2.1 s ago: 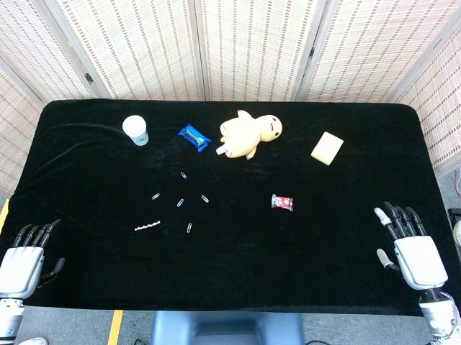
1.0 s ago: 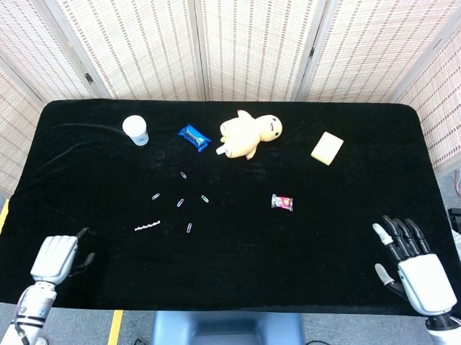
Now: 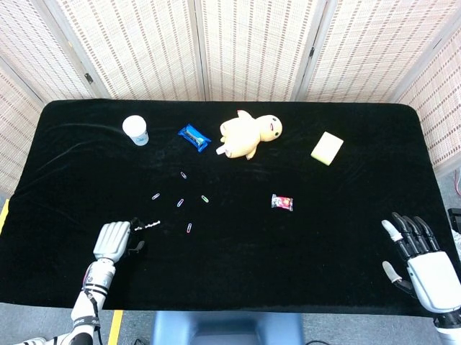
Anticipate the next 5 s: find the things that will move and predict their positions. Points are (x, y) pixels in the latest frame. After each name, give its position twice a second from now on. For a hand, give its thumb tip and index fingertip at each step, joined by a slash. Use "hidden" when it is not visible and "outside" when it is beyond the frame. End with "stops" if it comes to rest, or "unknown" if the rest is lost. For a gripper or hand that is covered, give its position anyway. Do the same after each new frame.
silver beaded magnetic rod: (147, 226) (147, 226) (148, 226) (148, 227) (147, 227) (144, 223) (147, 216) (164, 223) (175, 228) (180, 227) (171, 212)
pink paper clip: (189, 228) (189, 228) (189, 228) (189, 228) (189, 228) (189, 228) (189, 228) (189, 228) (189, 227) (192, 224) (184, 209)
left robot hand: (143, 242)/(143, 226) (143, 235)/(143, 224) (144, 233)/(144, 224) (143, 232)/(143, 224) (142, 231)/(142, 224) (138, 227)/(139, 219) (141, 219)/(142, 213) (158, 226)/(158, 219) (169, 230)/(170, 224) (174, 229)/(175, 223) (166, 215)/(166, 208)
right robot hand: (385, 263)/(383, 221) (386, 261)/(385, 219) (387, 258)/(387, 217) (387, 257)/(387, 215) (386, 257)/(386, 215) (385, 257)/(384, 215) (384, 258)/(382, 216) (386, 259)/(385, 216) (392, 260)/(393, 218) (399, 261)/(403, 218) (401, 260)/(406, 217)

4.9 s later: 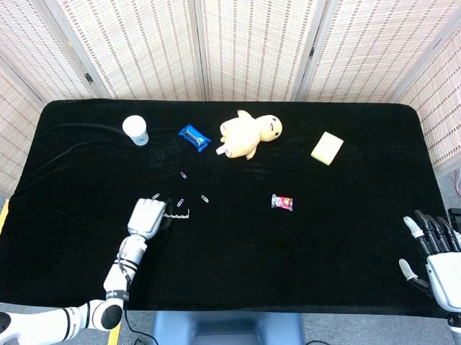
silver beaded magnetic rod: (176, 216) (153, 197) (148, 197) (149, 197) (163, 207) (176, 212) (174, 204) (173, 201) (181, 201) (197, 203) (202, 198)
pink paper clip: (188, 213) (166, 193) (160, 192) (161, 193) (176, 203) (189, 209) (185, 202) (185, 198) (194, 199) (209, 202) (213, 197)
pale lilac paper clip: (156, 196) (156, 196) (156, 196) (157, 197) (172, 206) (185, 213) (181, 205) (180, 201) (189, 202) (205, 204) (209, 199)
purple paper clip: (180, 203) (180, 203) (180, 203) (180, 203) (180, 203) (180, 203) (179, 202) (181, 200) (189, 201) (205, 204) (209, 200)
left robot hand: (170, 218)/(171, 212) (148, 201)/(148, 194) (143, 200)/(143, 194) (144, 201)/(144, 194) (158, 209)/(159, 203) (171, 215)/(172, 208) (168, 207)/(169, 200) (168, 203)/(168, 196) (176, 204)/(176, 197) (192, 205)/(194, 198) (197, 200)/(198, 193)
right robot hand: (401, 260)/(406, 218) (402, 258)/(407, 216) (402, 256)/(407, 214) (403, 256)/(408, 213) (402, 262)/(406, 220) (404, 269)/(408, 227) (406, 267)/(411, 225) (405, 264)/(409, 221) (404, 262)/(408, 219) (414, 260)/(421, 217) (426, 261)/(437, 217)

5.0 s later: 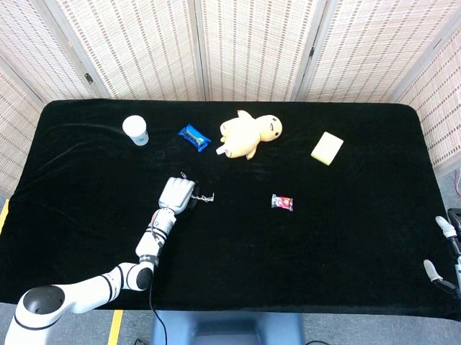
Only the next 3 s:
silver beaded magnetic rod: (202, 198) (197, 196) (190, 193) (165, 193) (154, 197) (154, 207) (156, 213)
pink paper clip: (213, 197) (209, 194) (202, 192) (178, 190) (167, 192) (167, 205) (168, 211)
pale lilac paper clip: (209, 199) (205, 196) (198, 194) (173, 193) (162, 196) (163, 205) (164, 210)
purple paper clip: (209, 200) (205, 197) (198, 195) (174, 193) (163, 196) (163, 205) (163, 209)
green paper clip: (205, 198) (203, 197) (196, 194) (172, 194) (161, 196) (161, 204) (162, 208)
left robot hand: (197, 200)/(198, 193) (192, 198)/(193, 191) (184, 196)/(185, 189) (159, 196)/(159, 189) (148, 200)/(148, 192) (145, 211)/(146, 180) (125, 215)/(123, 166)
right robot hand: (426, 261)/(437, 217) (425, 260)/(436, 217) (421, 261)/(431, 218) (411, 261)/(417, 218) (405, 260)/(409, 218) stops

